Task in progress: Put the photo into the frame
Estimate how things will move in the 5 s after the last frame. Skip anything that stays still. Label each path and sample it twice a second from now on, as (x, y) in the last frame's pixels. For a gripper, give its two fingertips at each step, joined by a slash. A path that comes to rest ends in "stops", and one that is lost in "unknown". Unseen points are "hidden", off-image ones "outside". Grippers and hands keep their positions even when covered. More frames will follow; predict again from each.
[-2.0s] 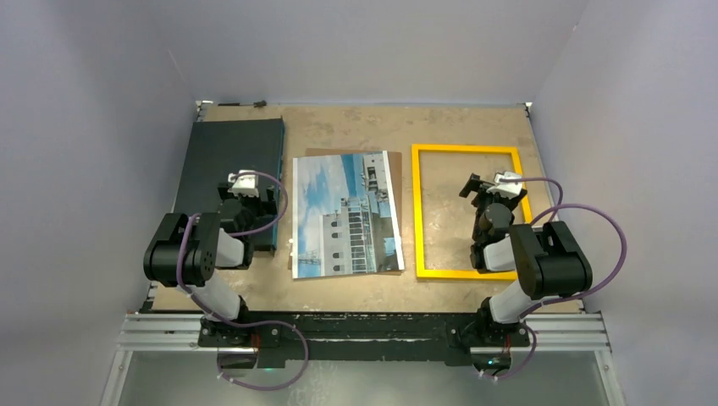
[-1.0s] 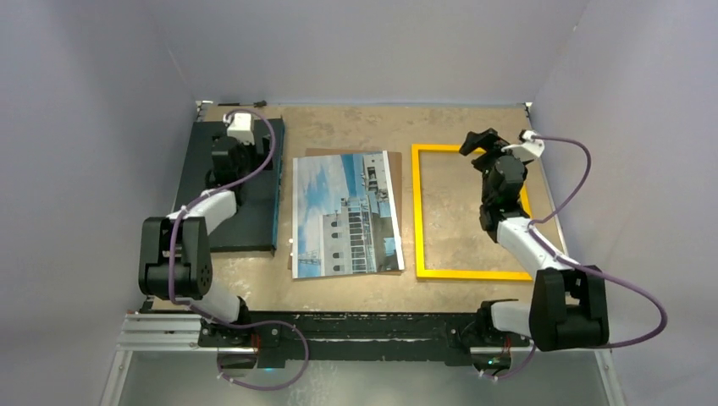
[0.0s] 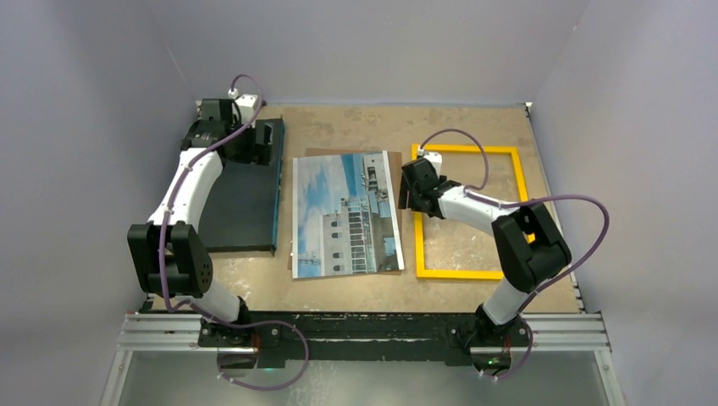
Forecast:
yellow picture frame: (471, 211) (470, 216) (452, 174) (413, 147) (375, 137) (360, 139) (358, 148) (355, 156) (361, 167) (376, 175) (382, 180)
robot's left gripper: (241, 154)/(273, 158) (242, 152)/(274, 156) (265, 165)/(294, 167) (302, 171)/(325, 169) (338, 176)/(357, 174) (344, 172)/(362, 169) (344, 178)/(349, 177) (322, 184)/(328, 182) (319, 185)/(324, 184) (321, 187)/(331, 186) (318, 185)/(334, 187)
robot's right gripper: (407, 202)/(430, 204) (416, 210)/(420, 210) (401, 166)/(406, 167) (381, 127)/(385, 129) (367, 112)/(368, 115) (369, 111)/(368, 114) (371, 119)/(370, 123) (389, 124)/(392, 130) (394, 138)/(398, 143) (420, 142)/(424, 146) (430, 154)/(433, 158)

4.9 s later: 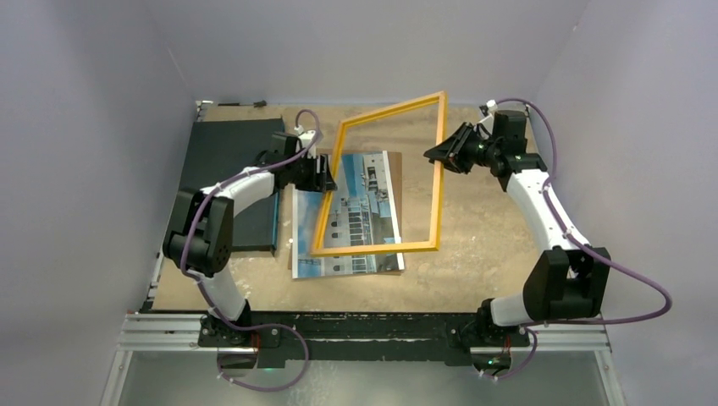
yellow picture frame: (381, 179) (389, 182) (395, 164) (412, 174) (428, 183) (426, 196) (424, 202) (424, 207) (424, 209) (426, 206) (434, 197)
robot's left gripper: (318, 185)/(333, 187) (318, 186)/(340, 191) (330, 195)/(344, 197) (315, 177)/(329, 179) (310, 197)/(327, 204) (304, 192)/(320, 202) (303, 191)/(318, 201) stops
robot's right gripper: (429, 154)/(432, 157) (435, 154)/(437, 157) (444, 140)/(446, 143) (455, 140)/(459, 143) (467, 149)/(472, 151) (479, 186)/(486, 188) (477, 204)/(487, 206) (443, 176)/(466, 181) (351, 183)/(373, 182) (361, 194)/(378, 193) (381, 204)/(386, 203)

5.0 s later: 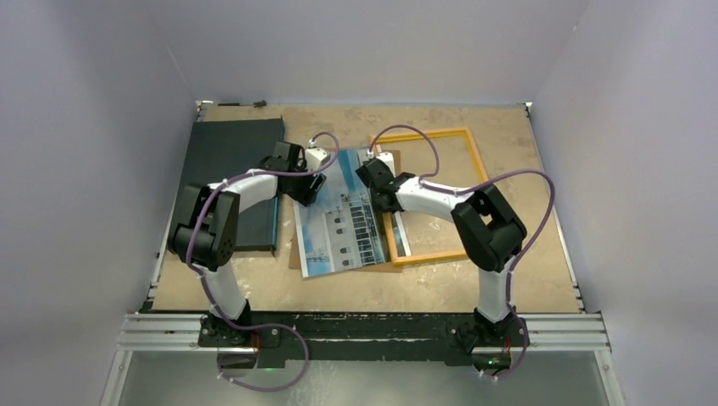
yellow picture frame: (434, 196) (466, 209) stops
photo of a white building: (348, 211) (347, 211) (347, 211) (347, 211) (347, 210) (347, 206) (348, 201) (353, 191) stops
robot's left gripper: (298, 190)/(312, 200) (296, 185)/(309, 196) (292, 182)/(309, 195) (291, 194)/(308, 209) (305, 230)/(313, 259) (308, 240)/(314, 272) (300, 231)/(309, 262) (288, 210)/(302, 232) (288, 211)/(300, 231) (281, 200)/(283, 202) (280, 195)/(281, 196)
robot's right gripper: (383, 206)/(388, 205) (410, 209)/(415, 209) (411, 210)/(417, 210) (401, 208)/(421, 207) (372, 207)/(396, 207) (368, 205)/(391, 208) (374, 203)/(398, 207) stops

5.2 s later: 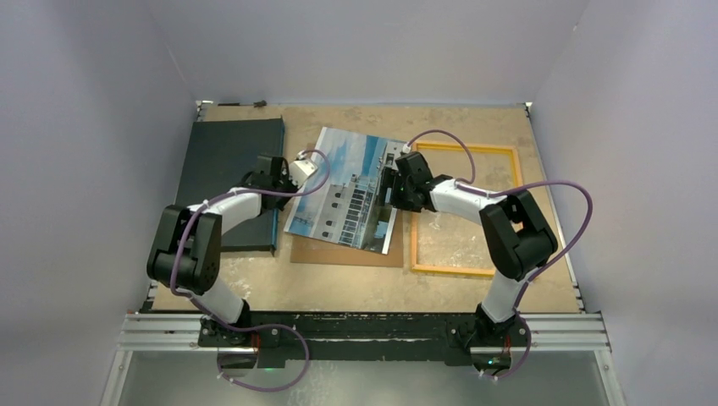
dark flat box: (230, 185) (219, 184) (211, 182) stops
robot's left gripper: (280, 196)/(280, 197) (257, 202)/(259, 203) (279, 204)/(282, 205) (282, 198)/(284, 199) (284, 199)/(285, 200) (287, 200)/(288, 201) stops
robot's right gripper: (378, 202)/(402, 207) (380, 200)/(403, 205) (381, 194)/(404, 199) (369, 195)/(392, 200) (369, 204)/(391, 210) (371, 216)/(393, 222) (368, 221)/(390, 228) (366, 217)/(385, 226) (366, 222)/(379, 235) (367, 211)/(374, 222) (367, 211)/(372, 220)

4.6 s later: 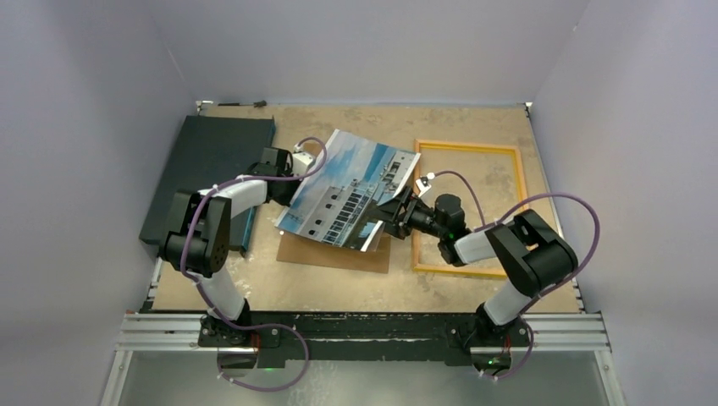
clear plastic sheet: (348, 192) (350, 191) (351, 190) (352, 190) (353, 190) (354, 189) (359, 186) (373, 180) (400, 172) (418, 159) (396, 135)
robot's left gripper: (290, 201)/(291, 202) (291, 202)/(292, 202) (287, 200)/(288, 200) (279, 199)/(280, 199) (283, 202)/(284, 203) (285, 203)/(286, 203) (286, 203)/(287, 204) (292, 205)/(292, 206) (292, 205)/(293, 206) (300, 159)/(310, 166) (301, 151)/(318, 149)
robot's right gripper: (367, 212)/(374, 223) (368, 210)/(373, 219) (374, 212)/(377, 218) (379, 218)/(381, 222) (381, 218)/(385, 221) (387, 218)/(389, 219) (393, 220)/(393, 220) (414, 186)/(414, 186) (447, 154)/(447, 154) (459, 145)/(459, 145) (447, 113)/(447, 113)

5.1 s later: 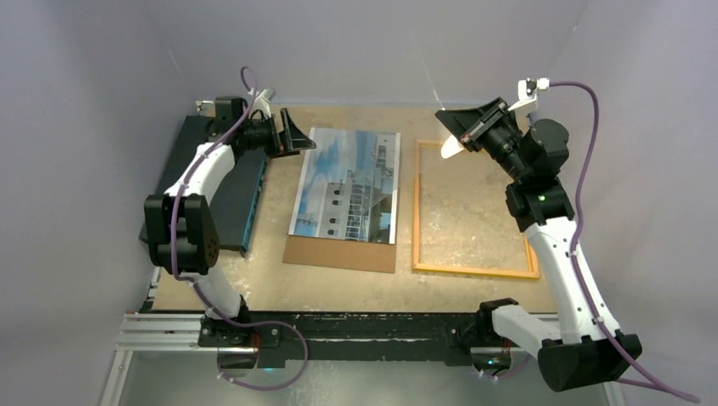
clear plastic sheet: (385, 126) (369, 119) (362, 117) (360, 116) (356, 113) (355, 110) (351, 112) (346, 114) (341, 111) (341, 99) (352, 97)
robot's left gripper: (301, 151)/(316, 144) (312, 136)/(317, 126) (316, 147)/(320, 135) (327, 156)/(330, 143) (320, 141)/(318, 130) (307, 118)/(305, 114) (308, 114)/(308, 114) (309, 125)/(309, 125) (309, 133)/(309, 133) (310, 137)/(310, 137) (311, 140)/(311, 140)
robot's right gripper: (440, 111)/(440, 111) (431, 111)/(431, 111) (431, 107)/(431, 107) (430, 107)/(430, 107) (430, 112)/(430, 112) (427, 124)/(427, 124) (412, 141)/(414, 142) (405, 136)/(407, 133) (403, 132)/(406, 128) (402, 135)/(405, 130) (408, 128)/(408, 125)

